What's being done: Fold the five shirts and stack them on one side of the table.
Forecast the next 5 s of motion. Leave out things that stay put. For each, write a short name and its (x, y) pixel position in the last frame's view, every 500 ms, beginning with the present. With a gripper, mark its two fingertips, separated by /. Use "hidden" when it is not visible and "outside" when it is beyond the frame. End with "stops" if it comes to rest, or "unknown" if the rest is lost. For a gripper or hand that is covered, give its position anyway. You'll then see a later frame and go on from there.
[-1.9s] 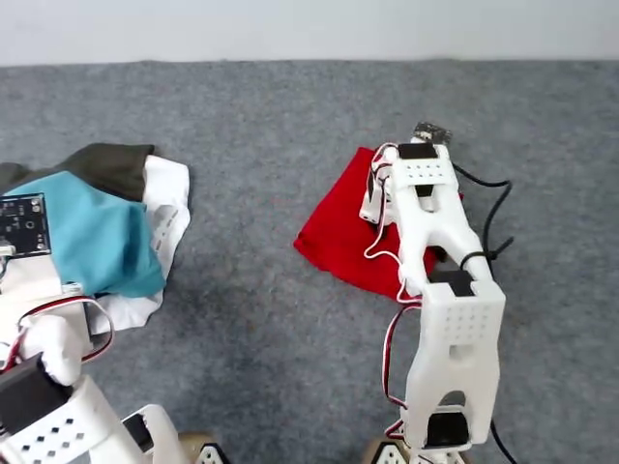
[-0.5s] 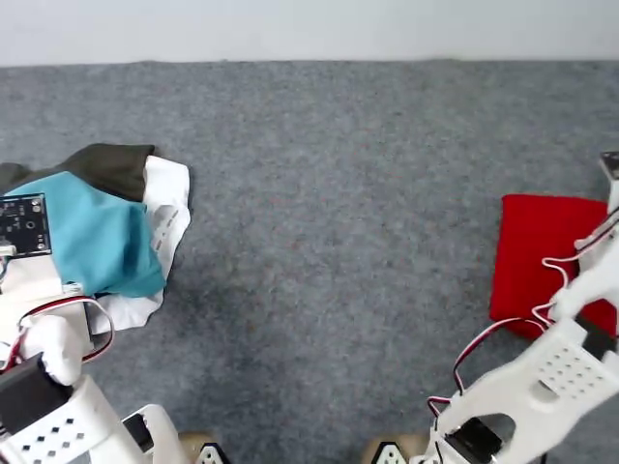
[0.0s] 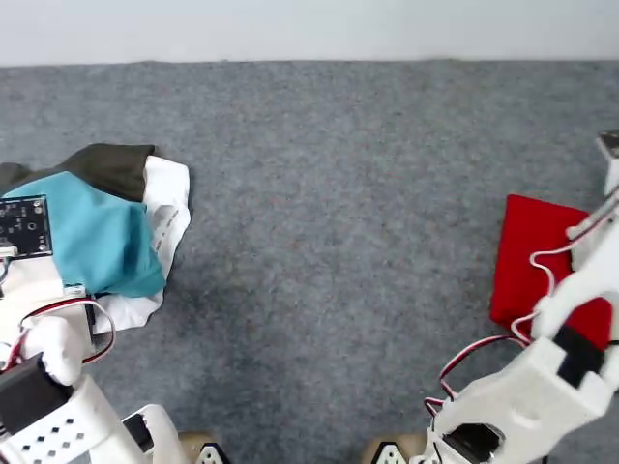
teal printed shirt: (77, 242) (77, 242) (78, 241) (94, 234) (164, 217) (217, 241) (271, 265) (313, 281) (312, 267) (312, 253) (286, 213)
left gripper: (50, 296)/(75, 300) (41, 300)/(89, 311) (40, 286)/(86, 310) (76, 260)/(91, 265) (145, 232)/(158, 239) (176, 256)/(190, 265) (207, 280)/(221, 291) (232, 288)/(247, 300) (234, 227)/(252, 241) (236, 166)/(256, 182) (227, 88)/(252, 104)
right gripper: (580, 261)/(602, 271) (527, 295)/(547, 300) (486, 353)/(503, 350) (486, 353)/(503, 350) (484, 352)/(500, 349) (471, 349)/(486, 344) (457, 346)/(472, 339) (447, 343)/(461, 334) stops

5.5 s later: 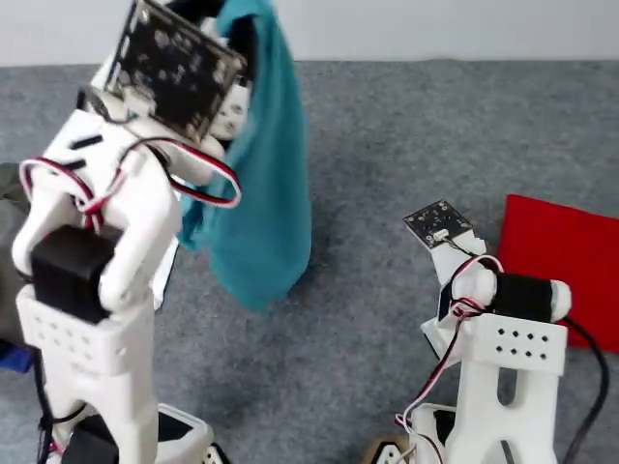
teal printed shirt: (248, 160) (300, 160) (287, 186) (249, 222) (240, 225) (238, 226) (238, 226) (244, 233) (261, 252) (290, 268) (325, 280)
left gripper: (211, 5)/(244, 19) (226, 1)/(259, 6) (185, 84)/(209, 88) (124, 197)/(136, 205) (100, 198)/(128, 212) (90, 207)/(128, 229) (48, 234)/(84, 248) (21, 251)/(54, 257) (24, 244)/(61, 249) (34, 229)/(73, 236) (51, 208)/(92, 221)
right gripper: (447, 343)/(461, 334) (461, 343)/(476, 336) (445, 334)/(459, 327) (418, 323)/(431, 313) (409, 319)/(424, 307) (350, 283)/(373, 262) (297, 269)/(312, 255) (282, 255)/(292, 246) (342, 238)/(354, 228) (395, 236)/(408, 223) (397, 244)/(413, 229)

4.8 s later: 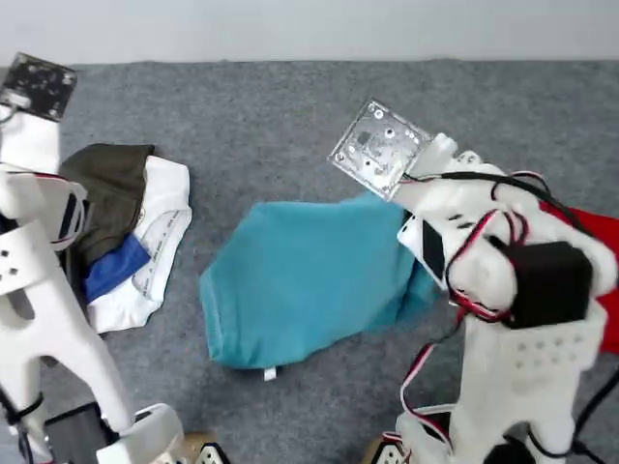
teal printed shirt: (324, 276) (327, 288) (327, 282) stops
left gripper: (46, 209)/(87, 220) (60, 205)/(103, 222) (66, 229)/(110, 247) (69, 237)/(112, 256) stops
right gripper: (418, 253)/(435, 236) (355, 226)/(368, 217) (396, 189)/(418, 178) (410, 220)/(434, 204) (364, 280)/(386, 261) (324, 269)/(346, 251) (303, 248)/(326, 233) (333, 258)/(351, 244) (322, 260)/(340, 248) (327, 265)/(343, 254) (333, 270)/(346, 260)

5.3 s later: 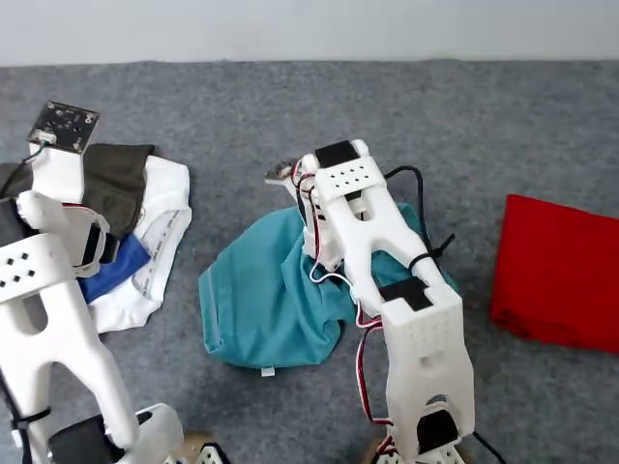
teal printed shirt: (325, 280) (326, 280) (328, 280) (329, 280) (331, 283) (333, 285) (334, 287) (333, 287) (333, 288) stops
left gripper: (70, 238)/(112, 257) (98, 246)/(138, 267) (126, 255)/(164, 278) (155, 263)/(190, 288) (178, 288)/(204, 324) (201, 313)/(219, 359) (207, 325)/(216, 375) (205, 320)/(215, 362) (219, 340)/(237, 379) (202, 341)/(213, 380) (215, 338)/(226, 377)
right gripper: (336, 273)/(347, 264) (373, 277)/(385, 268) (410, 282)/(423, 272) (448, 286)/(460, 276) (456, 302)/(469, 292) (465, 317)/(478, 307) (470, 327)/(483, 316) (470, 327)/(483, 316) (470, 327)/(483, 316) (474, 327)/(486, 316) (477, 328)/(490, 317)

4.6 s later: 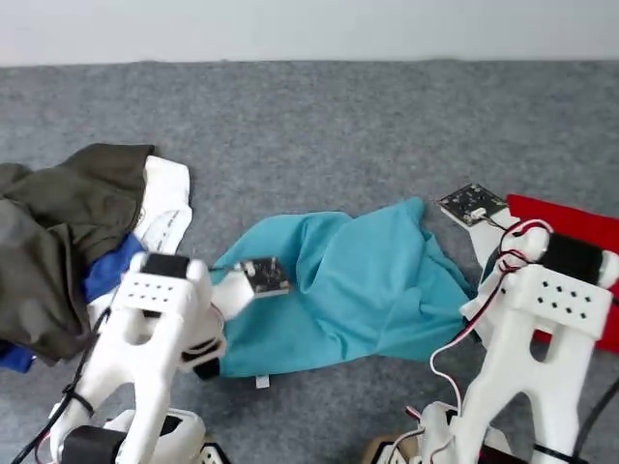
teal printed shirt: (335, 292) (335, 292) (335, 292) (339, 285) (347, 239) (334, 188) (344, 188) (334, 242) (350, 238) (341, 247) (327, 260)
left gripper: (198, 338)/(208, 377) (219, 338)/(230, 377) (213, 348)/(225, 389) (215, 340)/(221, 352) (176, 210)/(185, 225) (52, 50)/(73, 79) (60, 85)/(75, 112) (12, 131)/(35, 164) (112, 133)/(123, 154) (152, 150)/(161, 166) (178, 170)/(186, 184)
right gripper: (475, 327)/(487, 316) (478, 328)/(490, 317) (478, 328)/(490, 317) (478, 328)/(490, 317) (515, 246)/(531, 231) (595, 128)/(617, 110) outside outside (574, 75)/(598, 54) (511, 125)/(534, 106) (432, 186)/(455, 171)

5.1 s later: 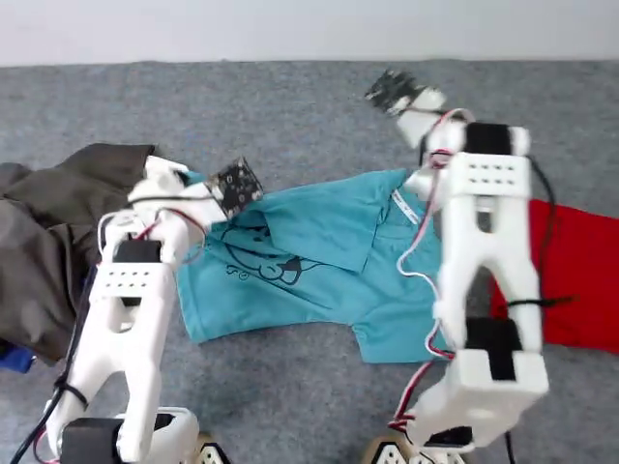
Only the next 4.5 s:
teal printed shirt: (324, 263) (324, 263) (324, 263) (324, 262) (324, 259) (324, 256) (324, 249) (327, 223) (344, 148) (366, 150)
left gripper: (183, 174)/(192, 188) (181, 187)/(190, 199) (180, 200)/(189, 211) (179, 205)/(189, 216) (179, 205)/(189, 216) (178, 204)/(188, 215) (169, 188)/(182, 201) (144, 113)/(159, 129) (116, 14)/(132, 32) (108, 0)/(124, 21)
right gripper: (416, 198)/(439, 184) (380, 220)/(402, 206) (345, 242)/(365, 229) (338, 247)/(356, 235) (351, 241)/(365, 231) (363, 227)/(375, 219) (379, 182)/(391, 173) (423, 128)/(438, 116) (505, 29)/(527, 12) outside

